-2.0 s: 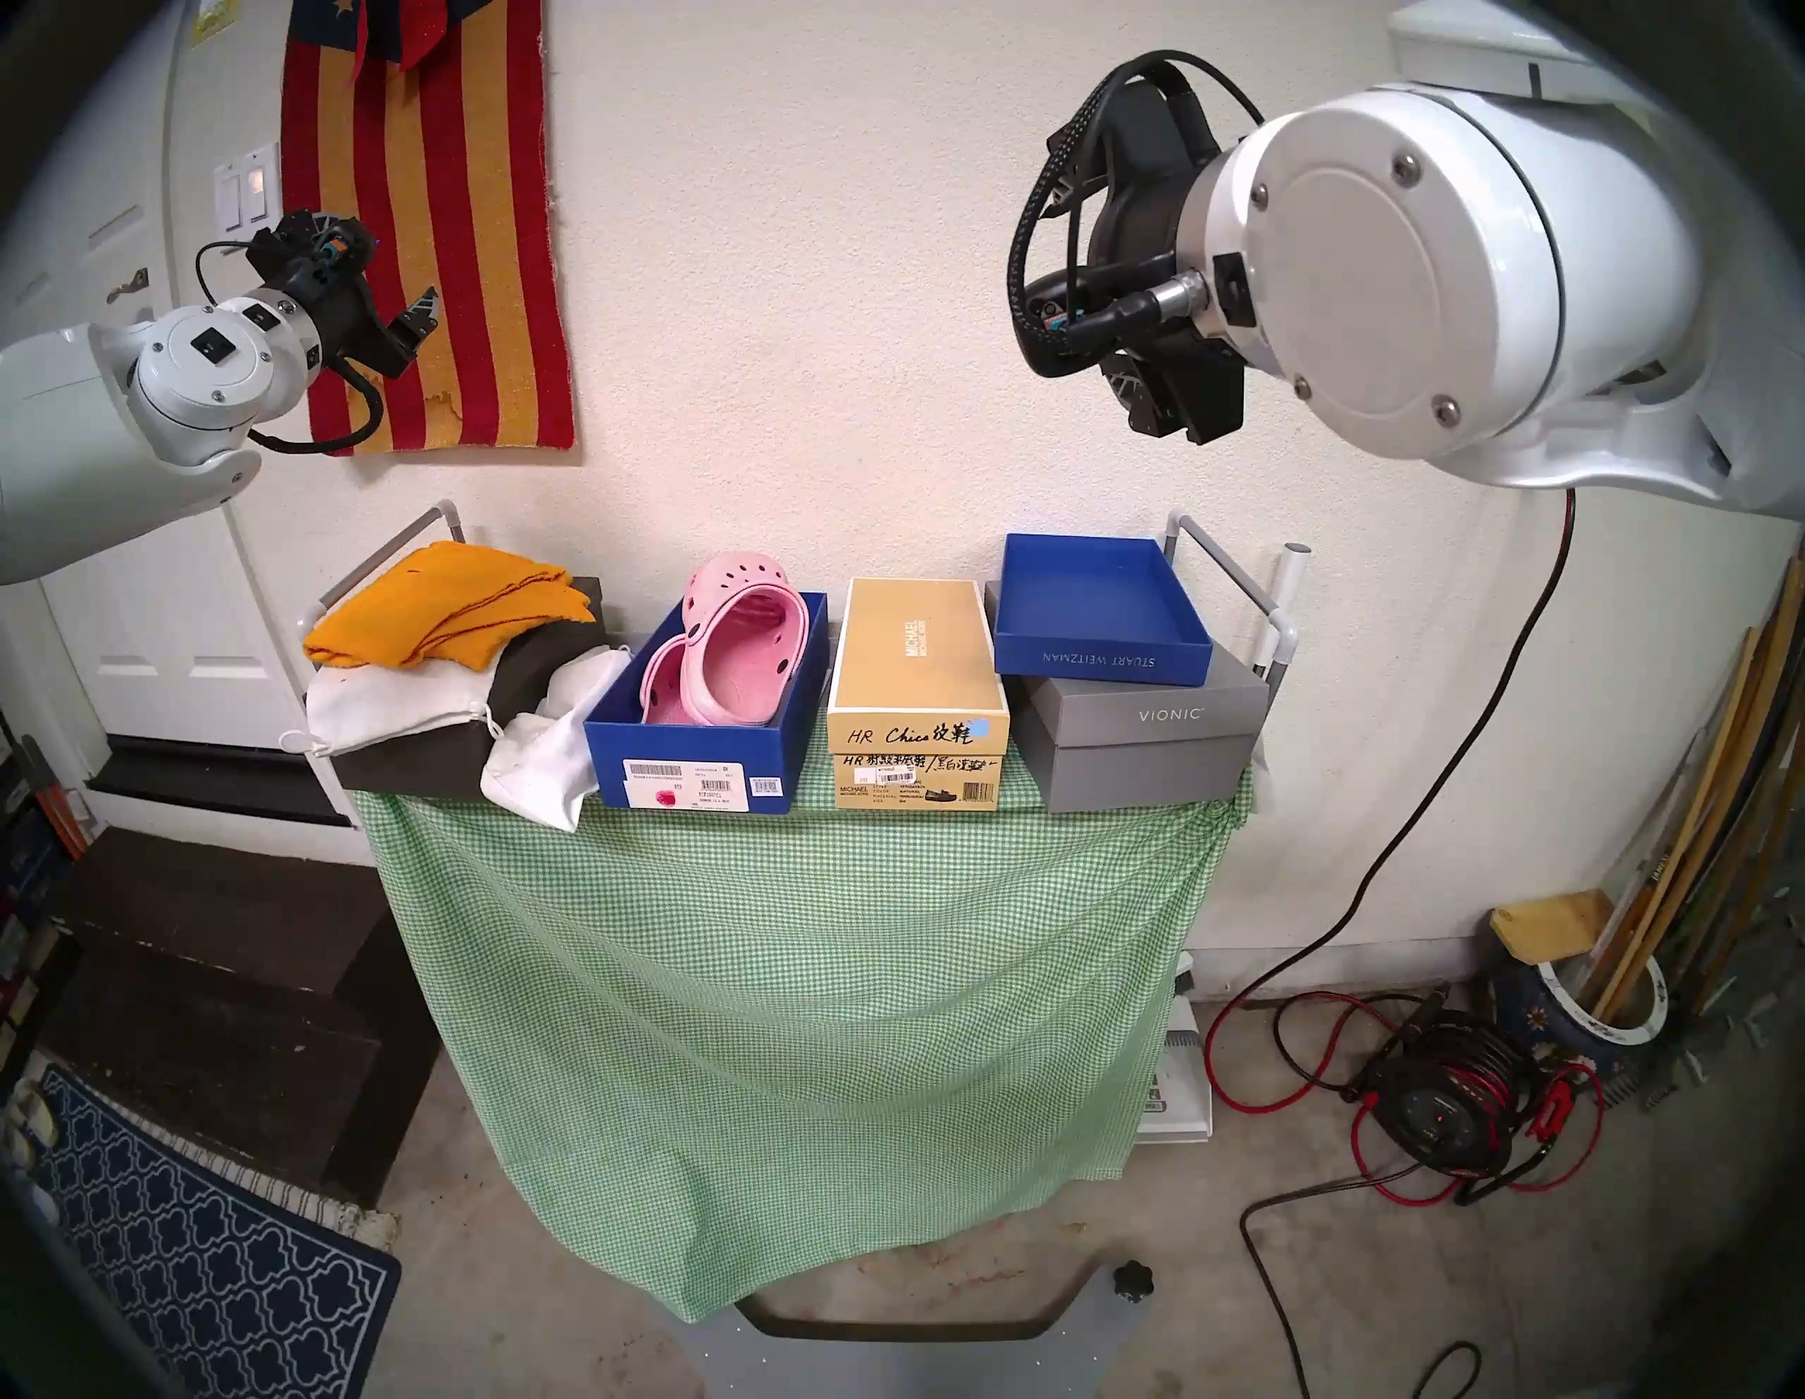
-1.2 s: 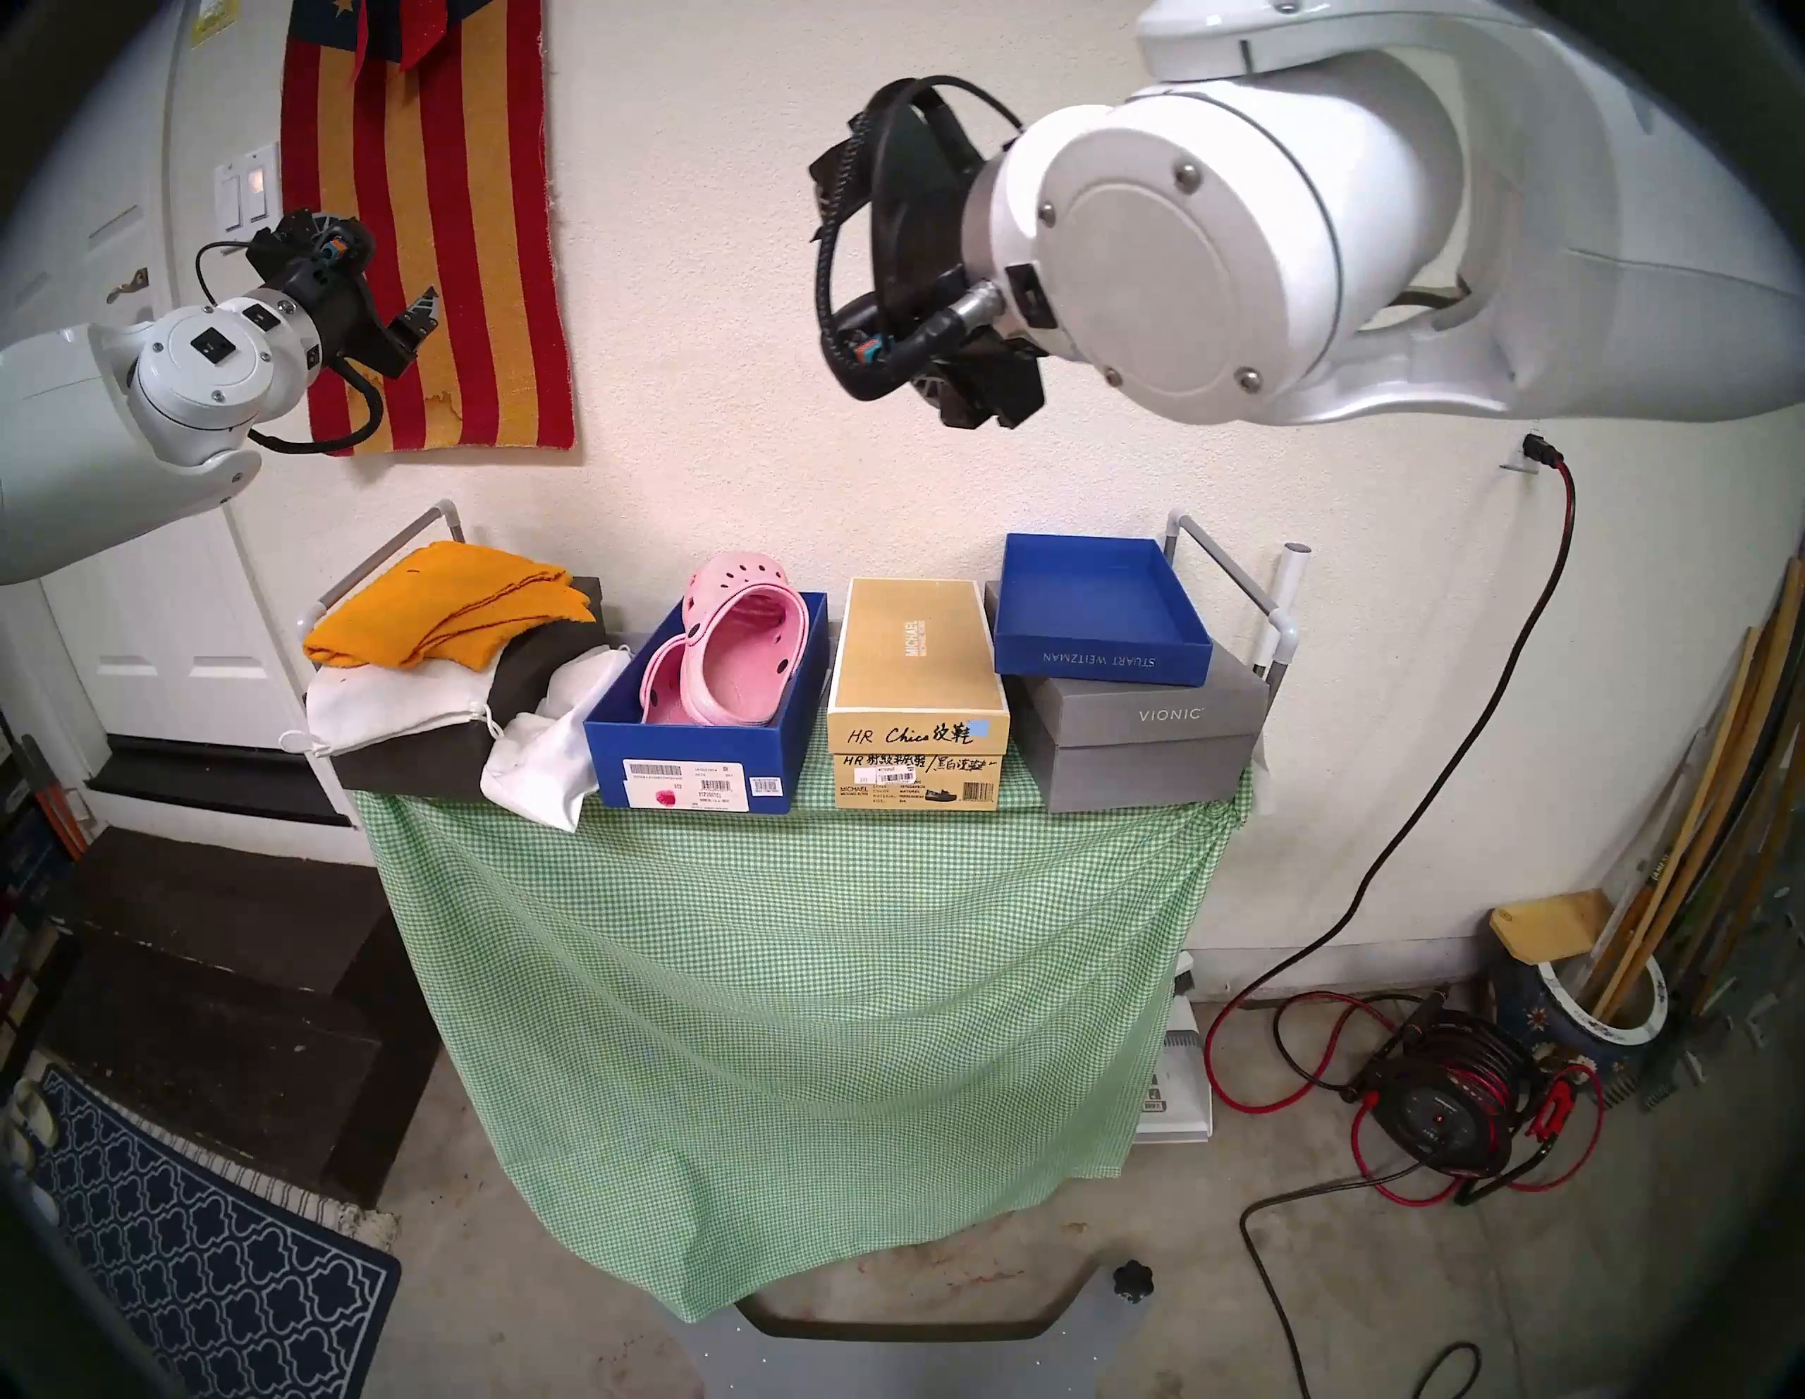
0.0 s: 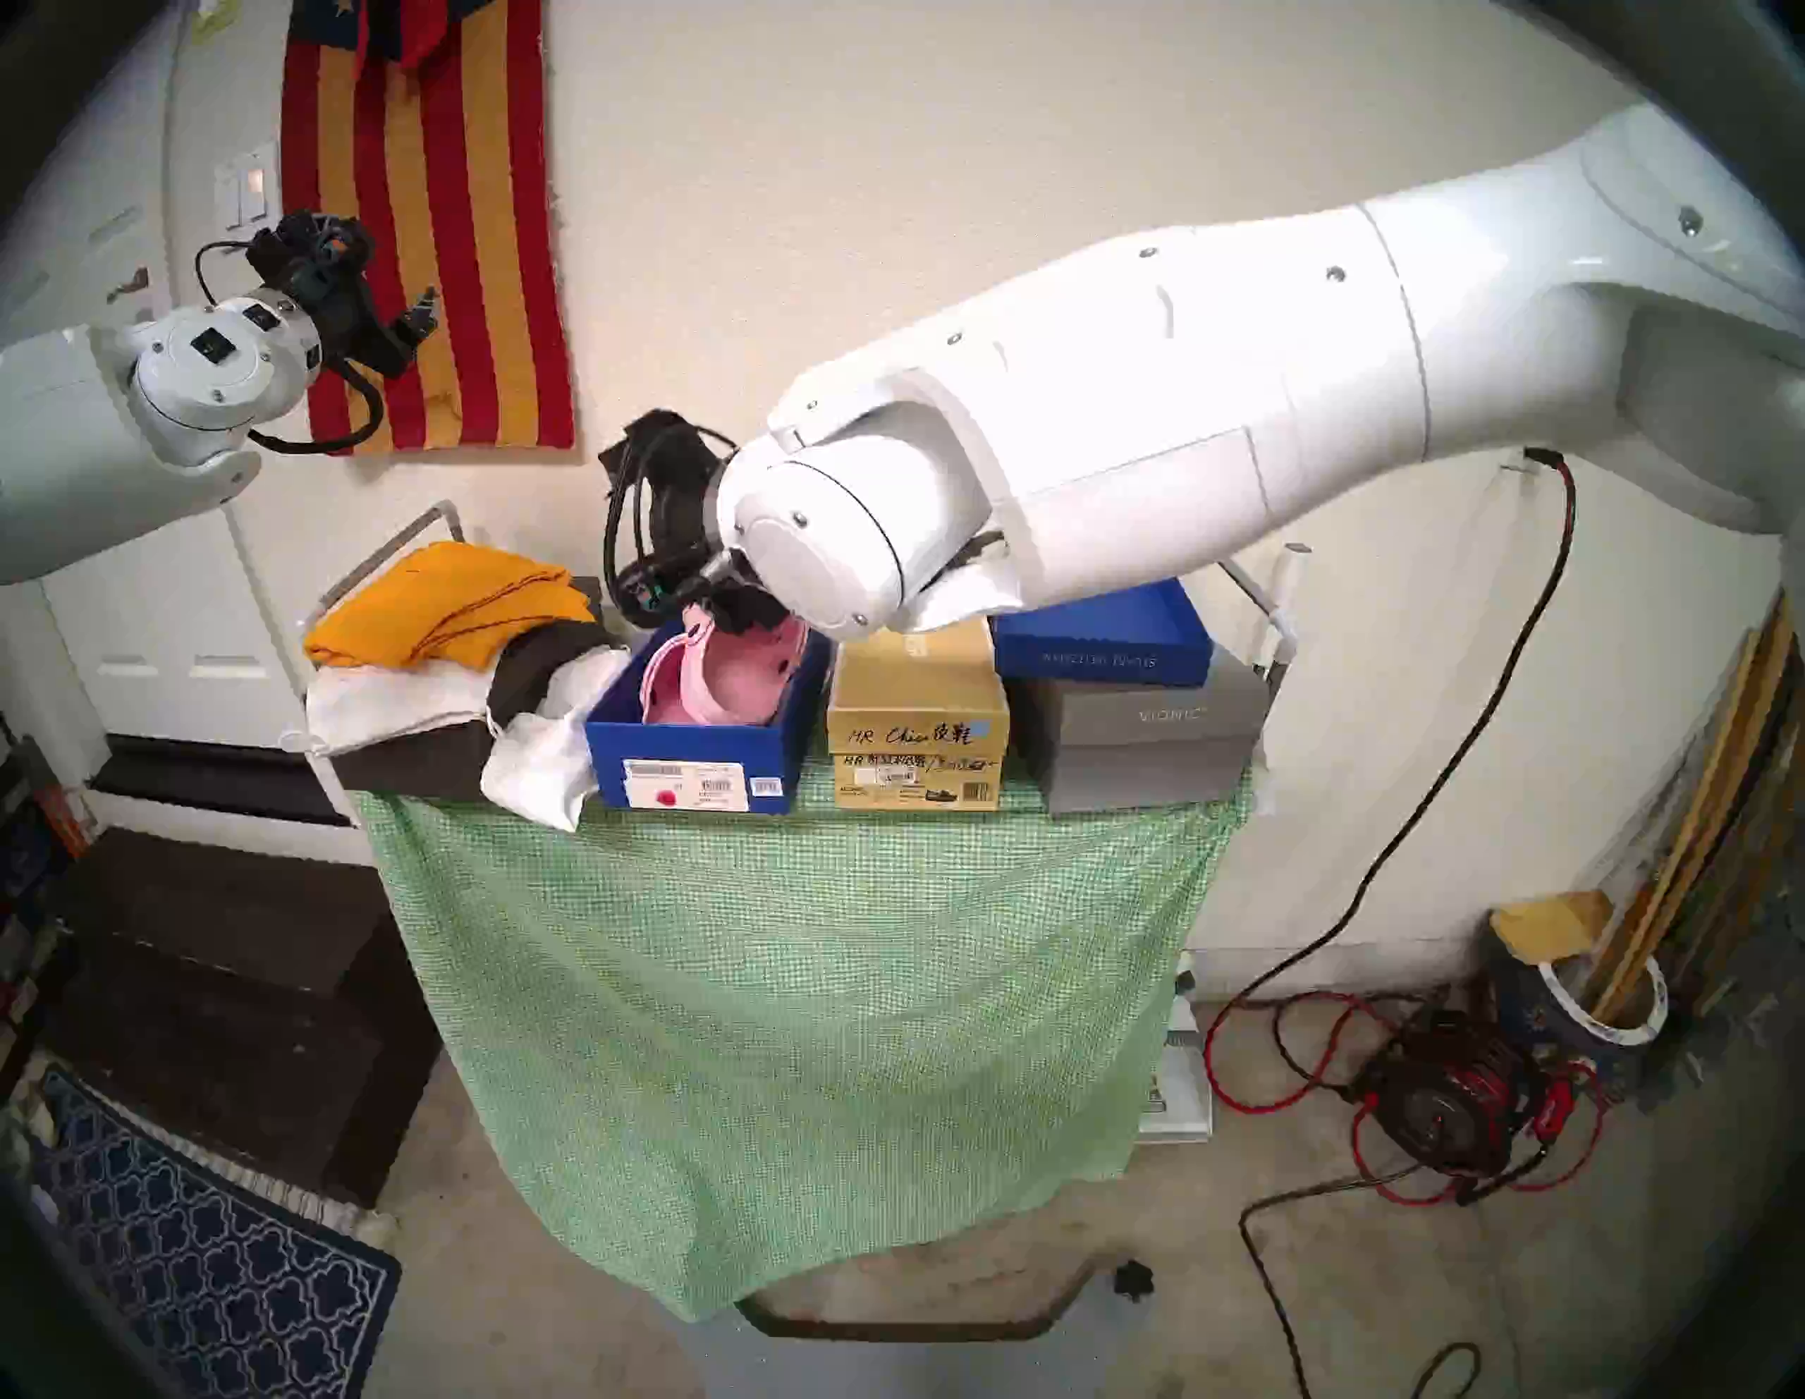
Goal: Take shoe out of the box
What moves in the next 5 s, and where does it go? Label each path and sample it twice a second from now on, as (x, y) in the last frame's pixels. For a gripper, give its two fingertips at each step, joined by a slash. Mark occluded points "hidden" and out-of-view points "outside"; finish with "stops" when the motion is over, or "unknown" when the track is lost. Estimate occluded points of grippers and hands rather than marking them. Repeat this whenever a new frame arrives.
pink clog shoe: (742, 637) (742, 637) (742, 637) (742, 637) (739, 638) (725, 640) (711, 642) (699, 620) (710, 579) (811, 541) (920, 564)
robot's right gripper: (620, 483)/(683, 576) (646, 547)/(712, 631) (651, 532)/(716, 607) (661, 595)/(728, 662) (650, 568)/(718, 635) (674, 542)/(737, 607) (624, 562)/(688, 627) (648, 623)/(652, 626) (643, 505)/(647, 509) (759, 486)/(762, 489) (863, 527)/(867, 530)

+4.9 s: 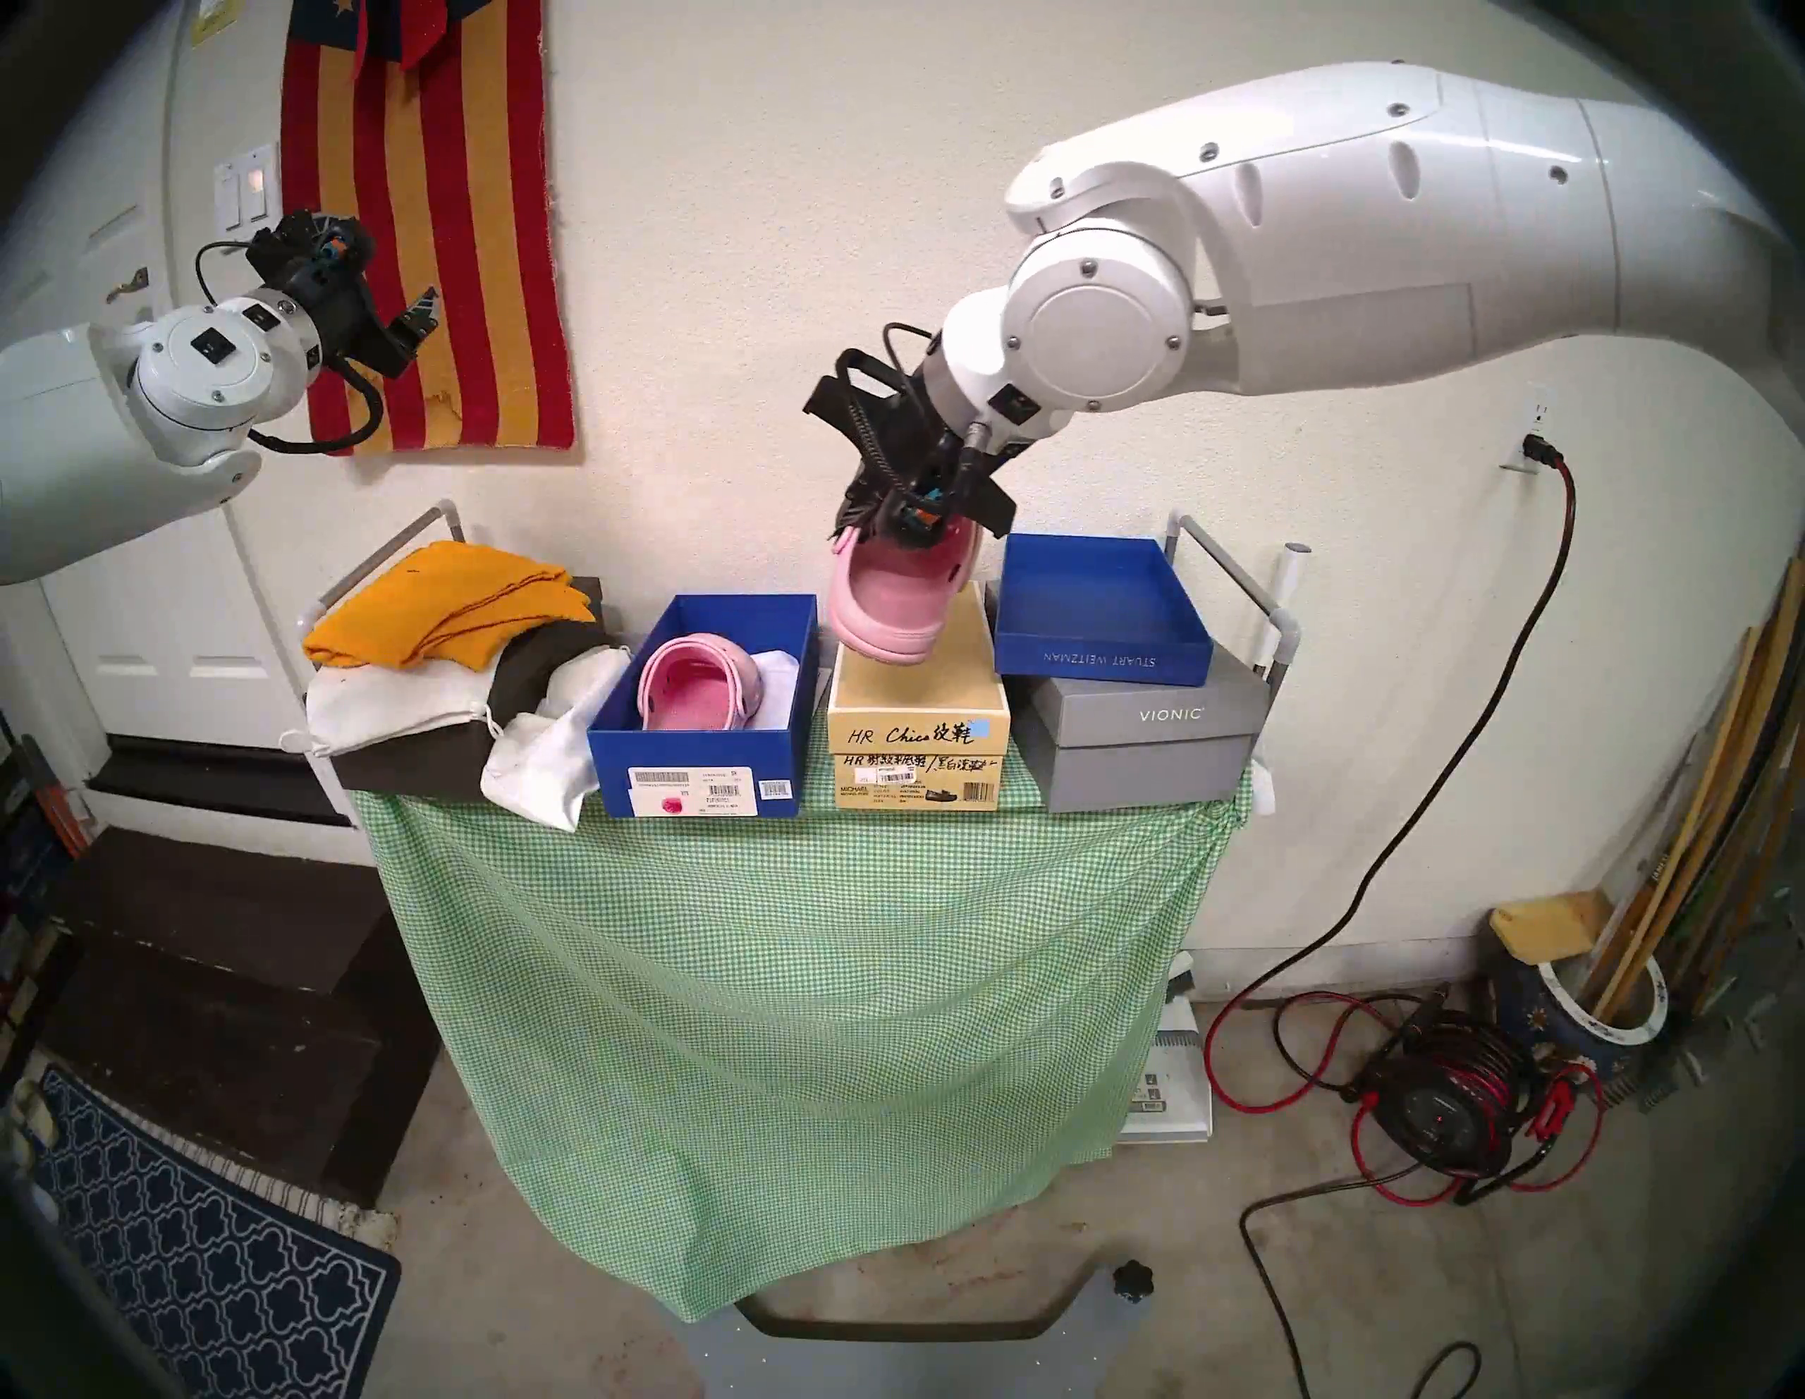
pink clog shoe: (905, 561) (979, 573) (1043, 573) (1106, 587) (1153, 567) (1145, 544) (1117, 542) (1066, 581) stops
robot's right gripper: (842, 518)/(846, 520) (917, 529)/(922, 531) (990, 524)/(995, 527) (1055, 544)/(1058, 546) (1110, 521)/(1113, 523) (1100, 510)/(1103, 512) (1073, 507)/(1076, 510) (1040, 503)/(1078, 533) (1047, 452)/(1116, 510) (965, 271)/(1037, 347) (725, 261)/(808, 344)

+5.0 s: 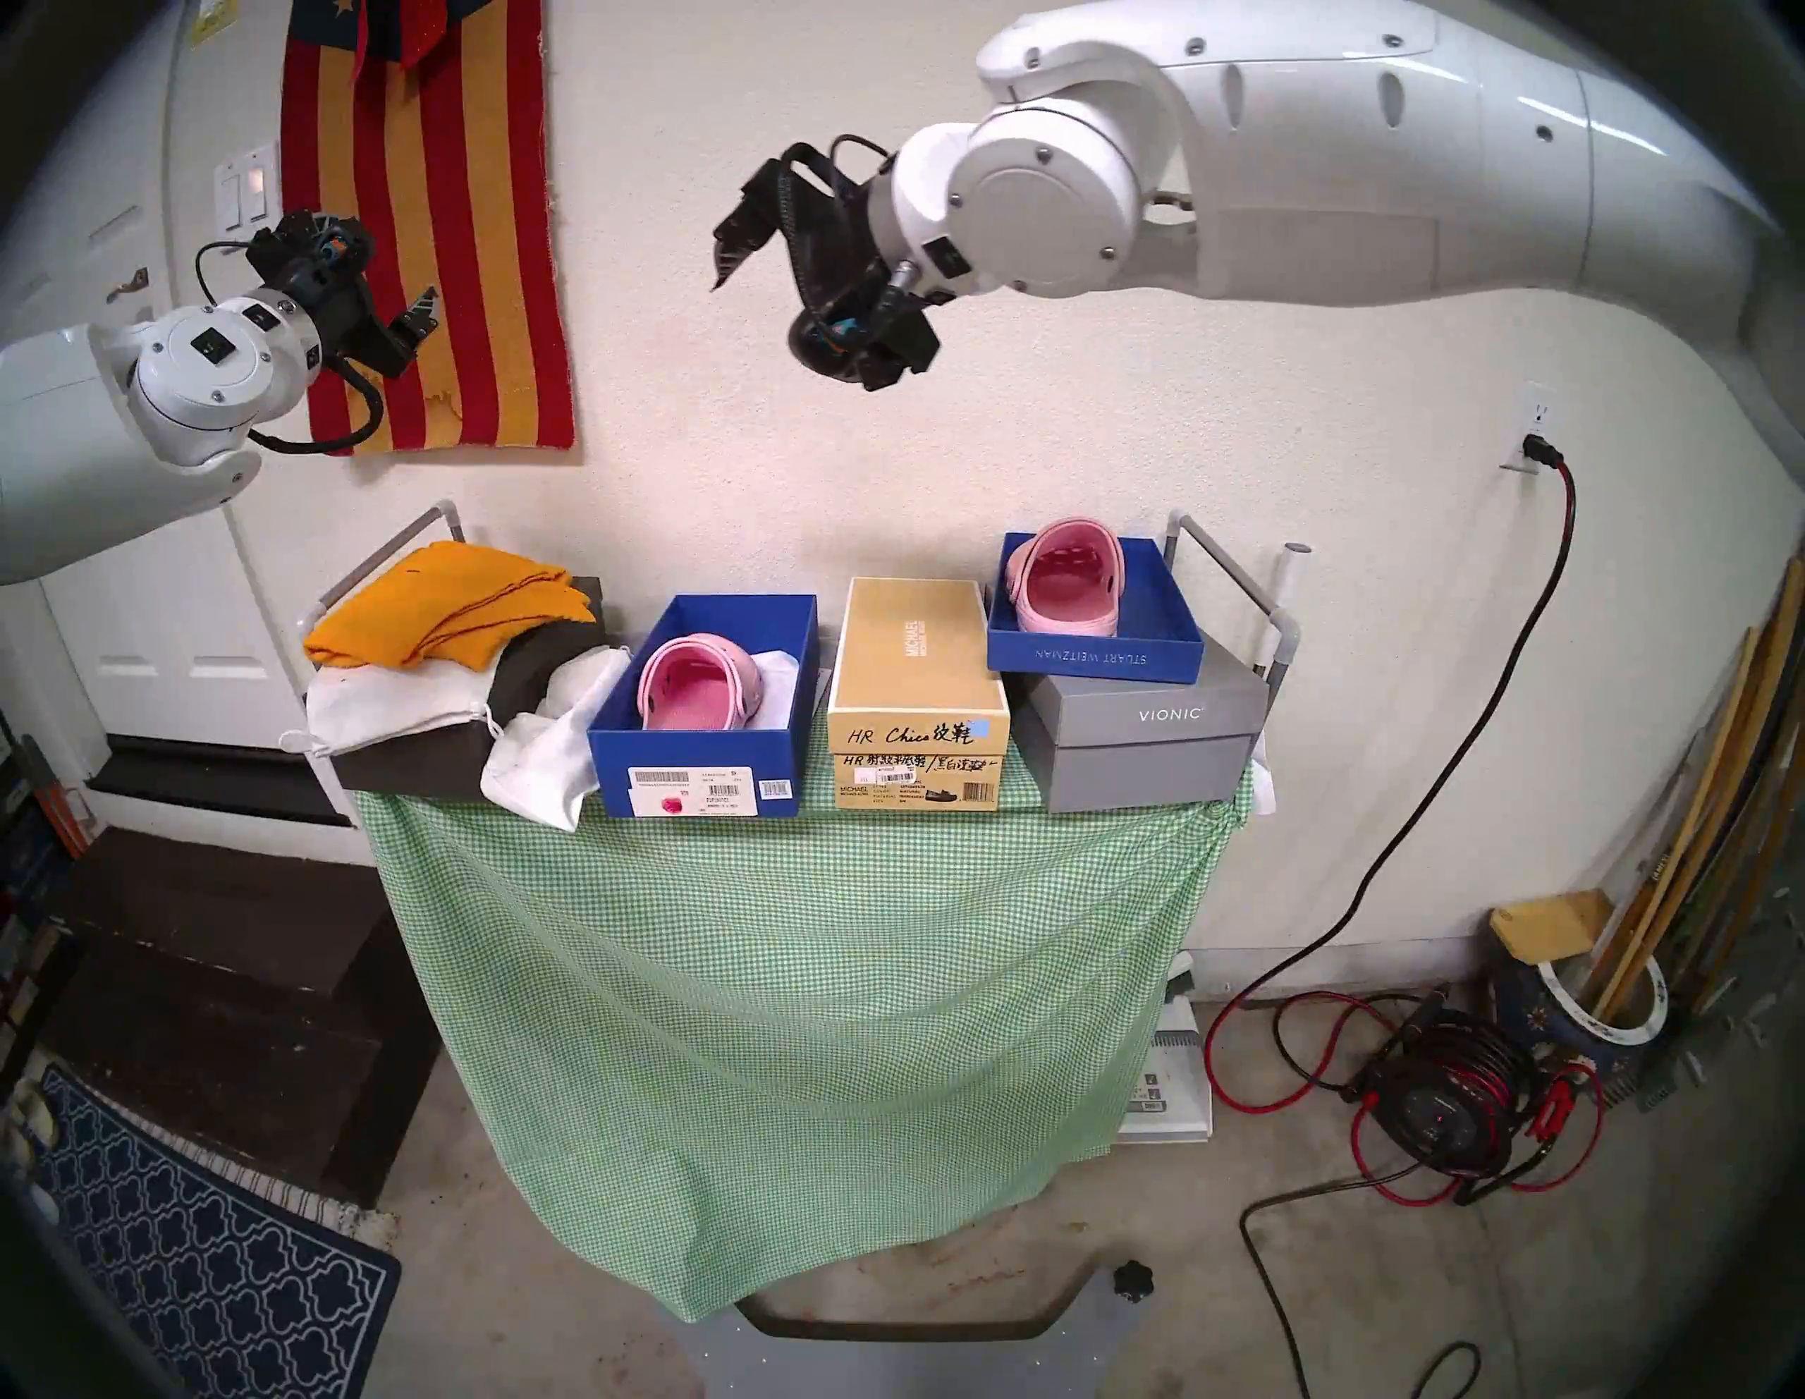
pink clog shoe: (697, 685) (697, 685) (697, 685) (697, 685) (697, 685) (697, 685) (697, 685) (697, 685) (682, 649) (663, 603) (650, 548)
robot's right gripper: (725, 261)/(808, 344) (578, 316)/(657, 407) (541, 456)/(603, 548) (608, 523)/(652, 612) (641, 578)/(676, 660) (668, 564)/(694, 647) (675, 575)/(696, 654) (666, 583)/(686, 660) (669, 628)/(675, 652) (650, 578)/(652, 582) (615, 436)/(616, 440)

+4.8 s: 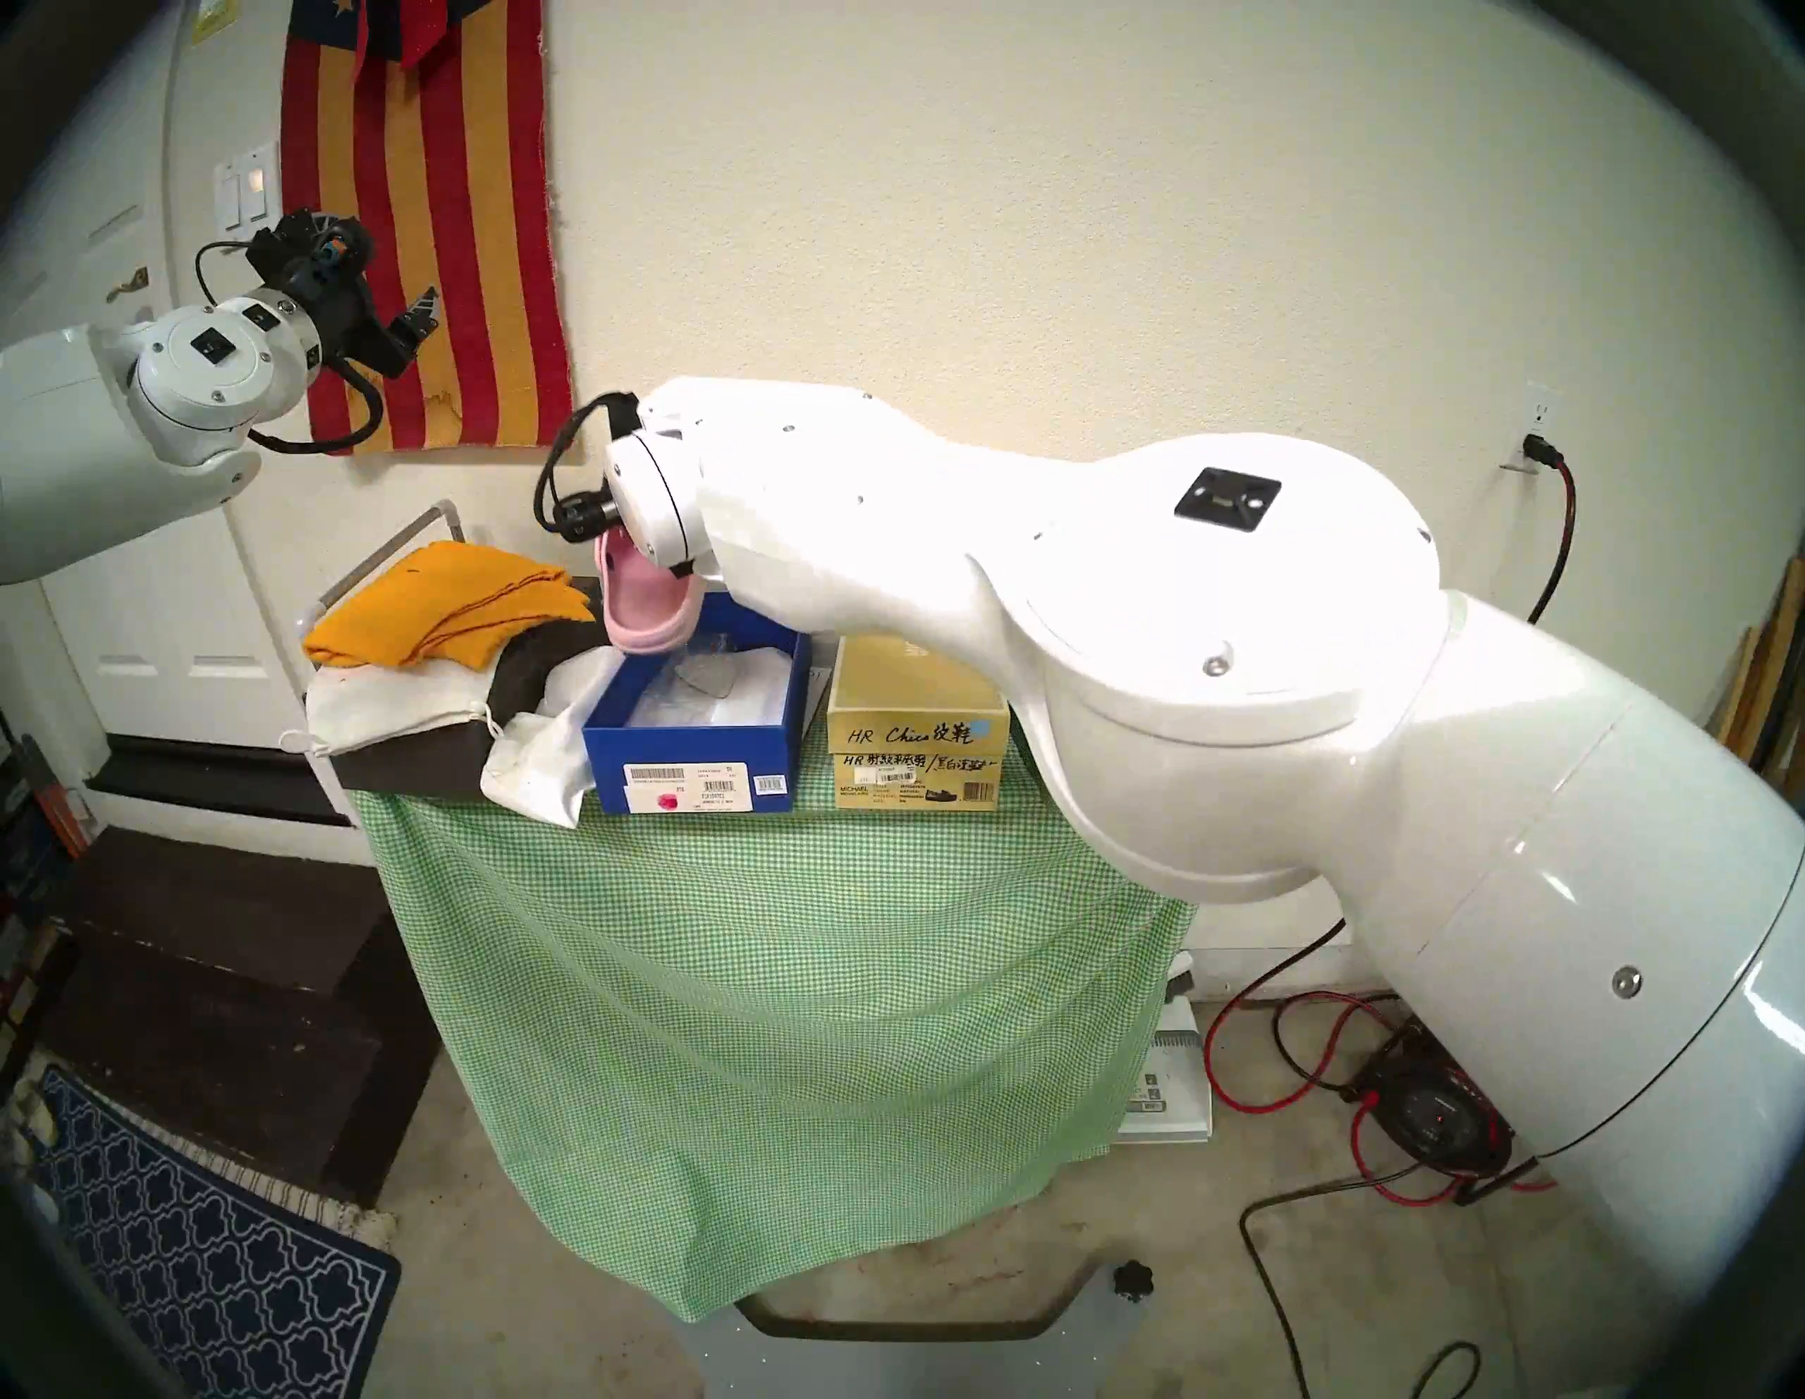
pink clog shoe: (651, 575) (647, 508) (656, 465) (718, 520) (781, 575) (864, 625) (923, 636) (932, 592) (926, 602) (916, 624) (913, 632)
robot's right gripper: (628, 483)/(629, 486) (605, 377)/(607, 380) (614, 361)/(616, 364) (663, 414)/(665, 417) (739, 488)/(741, 491) (840, 558)/(842, 561) (882, 547)/(884, 550) (899, 472)/(901, 475) (897, 494)/(899, 497) (887, 519)/(889, 523) (896, 543)/(897, 547)

